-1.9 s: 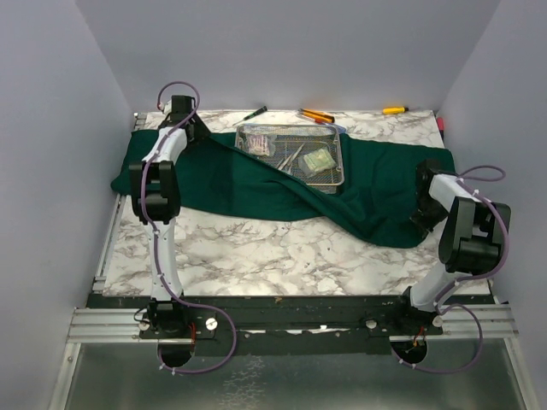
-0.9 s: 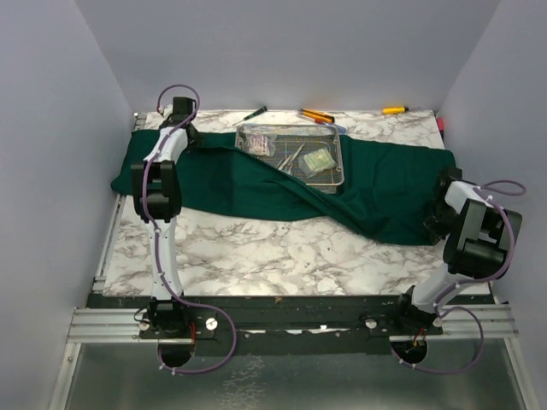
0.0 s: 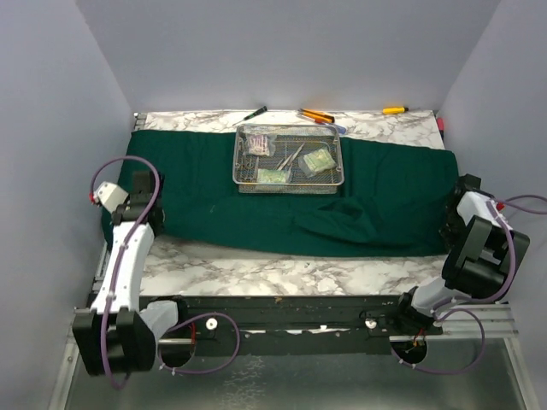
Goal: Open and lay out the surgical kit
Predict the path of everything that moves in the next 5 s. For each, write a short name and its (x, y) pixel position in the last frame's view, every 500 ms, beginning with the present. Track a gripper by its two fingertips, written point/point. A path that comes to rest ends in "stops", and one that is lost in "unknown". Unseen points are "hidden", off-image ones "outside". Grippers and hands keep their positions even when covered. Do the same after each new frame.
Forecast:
dark green surgical drape: (286, 195) (285, 211) (285, 211) (286, 211) (287, 211) (287, 211) (287, 211) (287, 211) (287, 211) (289, 214) (290, 216)
robot's left gripper: (140, 227)/(140, 227) (113, 259)/(121, 237) (134, 228)/(147, 209) (145, 221)/(159, 205) (147, 221)/(161, 206) (148, 230)/(162, 215) (146, 223)/(160, 209) (144, 221)/(159, 207) (141, 234)/(153, 219) (140, 241)/(152, 226) (130, 220)/(141, 205)
robot's right gripper: (454, 254)/(454, 254) (458, 255)/(465, 273) (447, 237)/(457, 252) (422, 219)/(443, 232) (421, 228)/(435, 233) (444, 239)/(444, 239) (483, 243)/(483, 243) (473, 229)/(489, 237) (411, 239)/(421, 248) (419, 251)/(425, 260) (430, 232)/(436, 243)

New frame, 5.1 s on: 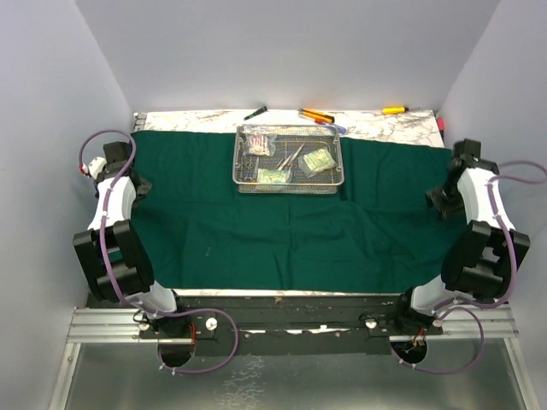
robot's left gripper: (129, 211)/(141, 195) (151, 173)/(165, 162) (168, 163)/(181, 154) (167, 161)/(179, 152) (166, 155)/(177, 145) (172, 146)/(188, 138) (196, 142)/(213, 137) (198, 151)/(214, 146) (202, 149)/(203, 149) (199, 148)/(199, 148) (190, 147)/(194, 144)
robot's right gripper: (431, 208)/(438, 219) (405, 158)/(419, 164) (400, 157)/(413, 160) (404, 148)/(405, 148) (399, 142)/(408, 145) (385, 122)/(404, 126) (347, 141)/(358, 142) (349, 145)/(351, 145) (349, 145)/(349, 145) (347, 142)/(347, 142) (344, 136)/(346, 137)

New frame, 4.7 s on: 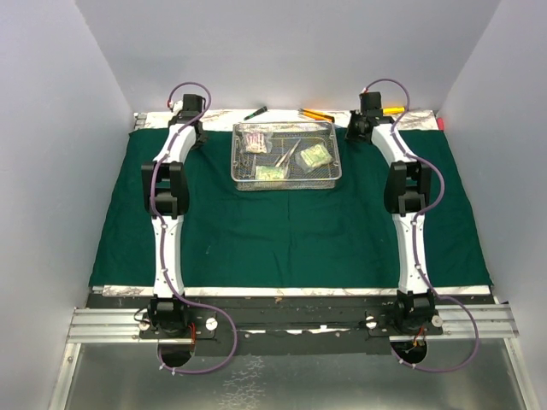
robot's left gripper: (195, 147)/(195, 147) (181, 151)/(194, 143) (156, 169)/(169, 162) (144, 233)/(154, 223) (134, 261)/(142, 249) (126, 269)/(132, 256) (116, 253)/(123, 240) (137, 252)/(144, 240) (129, 259)/(135, 247) (124, 260)/(129, 248) (134, 206)/(142, 195)
robot's right gripper: (346, 138)/(346, 138) (343, 132)/(356, 135) (396, 166)/(407, 172) (426, 234)/(430, 239) (431, 252)/(434, 258) (440, 259)/(443, 265) (450, 254)/(452, 259) (438, 250)/(442, 257) (441, 259)/(444, 266) (443, 256)/(446, 263) (429, 159)/(437, 165)

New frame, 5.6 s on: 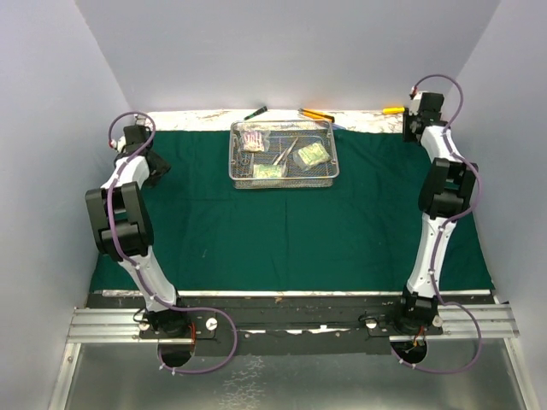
wire mesh instrument tray: (284, 154) (284, 154) (284, 154) (284, 154) (284, 154) (284, 154) (284, 154) (284, 154) (299, 152) (333, 153) (356, 155)
pale green gauze packet: (268, 173) (268, 173) (268, 173) (268, 173) (268, 173) (268, 173) (268, 173) (268, 173) (284, 171) (316, 172) (338, 173)
pale green gauze packet: (312, 155) (312, 155) (312, 155) (312, 155) (312, 155) (312, 155) (312, 155) (312, 155) (328, 154) (361, 156) (384, 158)
robot's left gripper: (157, 181)/(165, 172) (168, 178)/(176, 170) (167, 173)/(175, 165) (153, 150)/(168, 140) (122, 152)/(145, 139) (181, 165)/(200, 156) (216, 176)/(232, 170) (230, 175)/(234, 174) (243, 174)/(243, 174) (282, 169)/(282, 169) (303, 170)/(303, 170)
robot's right gripper: (405, 138)/(412, 137) (408, 141)/(414, 139) (415, 139)/(429, 136) (418, 130)/(438, 129) (372, 121)/(388, 128) (331, 151)/(349, 155) (335, 171)/(344, 172) (337, 174)/(337, 174) (351, 170)/(352, 170) (393, 177)/(394, 177) (414, 179)/(414, 179)

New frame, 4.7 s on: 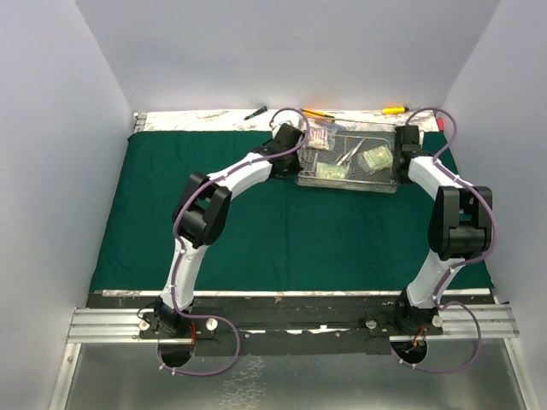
pale green gauze packet: (331, 173) (339, 173) (339, 173) (339, 173) (339, 173) (348, 165) (380, 169) (389, 170) (386, 169) (392, 167) (402, 192)
robot's left gripper: (296, 169)/(296, 169) (302, 171)/(304, 170) (294, 175)/(307, 172) (287, 151)/(304, 148) (258, 164)/(275, 163) (253, 167)/(270, 166) (248, 166)/(266, 166) (247, 171)/(265, 171) stops
robot's right gripper: (406, 180)/(406, 180) (412, 178)/(415, 178) (411, 170)/(427, 173) (363, 138)/(379, 142) (342, 169)/(349, 171) (345, 170)/(345, 170) (388, 160)/(388, 160) (379, 164)/(391, 168) (383, 167)/(395, 169) (384, 171)/(384, 171) (408, 163)/(408, 163)

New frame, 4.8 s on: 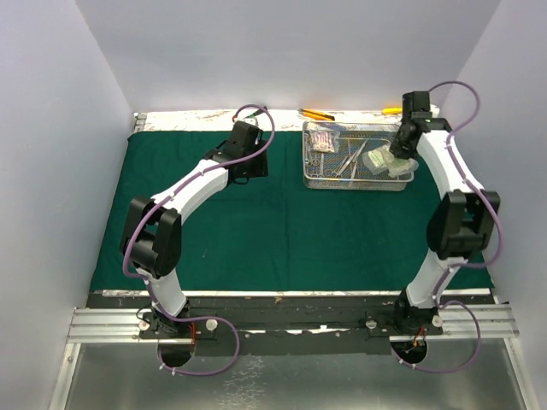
pale green gauze packet: (400, 164) (406, 234) (400, 243) stops
pale green gauze packet: (382, 159) (382, 159) (382, 159) (382, 159) (382, 159) (381, 157) (376, 185) (370, 212) (366, 235) (368, 242) (373, 248)
robot's left gripper: (248, 171)/(265, 170) (245, 179)/(262, 178) (244, 180)/(261, 180) (244, 178)/(261, 177) (242, 176)/(259, 175) (240, 176)/(256, 175) (240, 176)/(256, 175) (238, 180)/(255, 179) stops
robot's right gripper: (400, 156)/(400, 156) (409, 229)/(409, 229) (399, 226)/(410, 237) (396, 155)/(408, 165) (381, 152)/(391, 157) (384, 155)/(384, 155) (384, 146)/(384, 146) (368, 208)/(368, 208) (364, 230)/(372, 229) (358, 225)/(367, 228) (365, 242)/(378, 249)

